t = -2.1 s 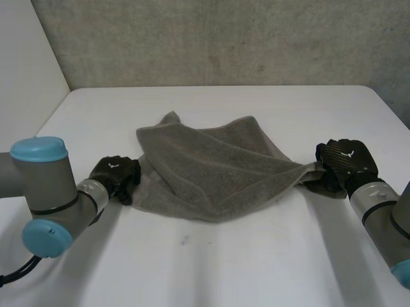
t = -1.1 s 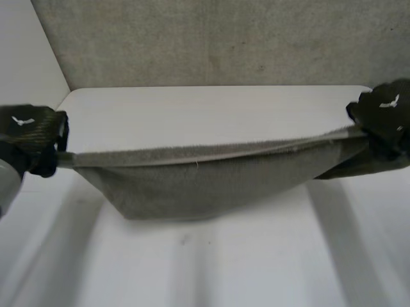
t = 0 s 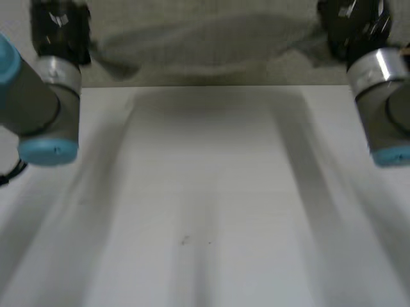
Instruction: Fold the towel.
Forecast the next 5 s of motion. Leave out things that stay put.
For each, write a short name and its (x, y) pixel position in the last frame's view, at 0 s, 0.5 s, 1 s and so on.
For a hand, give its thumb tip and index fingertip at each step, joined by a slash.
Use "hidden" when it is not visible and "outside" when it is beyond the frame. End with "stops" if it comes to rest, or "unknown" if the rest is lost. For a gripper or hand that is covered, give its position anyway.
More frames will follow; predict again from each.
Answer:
grey towel: (215, 46) (214, 164) (220, 189) (223, 160) (216, 78) (205, 94) (212, 151) (217, 158) (222, 165) stops
left hand: (85, 62)/(88, 45) (102, 198)/(110, 181) (78, 220)/(90, 203) (115, 138)/(121, 124) (99, 55)/(103, 40) (94, 104)/(99, 87) (106, 161)/(112, 143) (107, 159)/(113, 143) (107, 157)/(113, 142) (108, 162)/(114, 136) (109, 170)/(115, 128)
right hand: (334, 48)/(324, 27) (309, 188)/(296, 171) (330, 198)/(315, 184) (317, 134)/(307, 120) (333, 53)/(326, 37) (324, 110)/(315, 91) (310, 162)/(299, 144) (315, 150)/(306, 133) (321, 139)/(312, 123) (328, 147)/(319, 127) (337, 168)/(326, 141)

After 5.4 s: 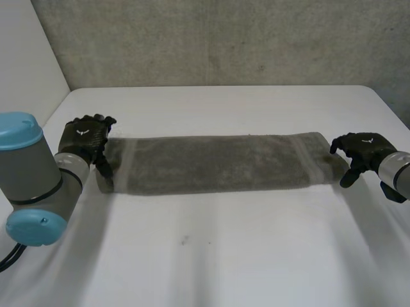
grey towel: (222, 164) (247, 165) (272, 166) (253, 169) (242, 170) (240, 171) (234, 173) (228, 176) (225, 178) stops
left hand: (110, 177)/(115, 121) (108, 178)/(113, 121) (106, 178)/(111, 122) (107, 181)/(113, 125) (117, 188)/(125, 130) (135, 192)/(146, 133) (157, 179)/(171, 118) (179, 166)/(196, 104) (187, 153)/(204, 88) (174, 141)/(187, 71) (165, 134)/(177, 60)
right hand: (343, 185)/(332, 152) (346, 146)/(336, 119) (349, 107)/(341, 86) (246, 145)/(233, 124) (243, 181)/(231, 156) (304, 198)/(295, 167) (286, 193)/(276, 154) (269, 188)/(257, 141) (264, 173)/(251, 119) (278, 144)/(266, 83) (286, 126)/(275, 61)

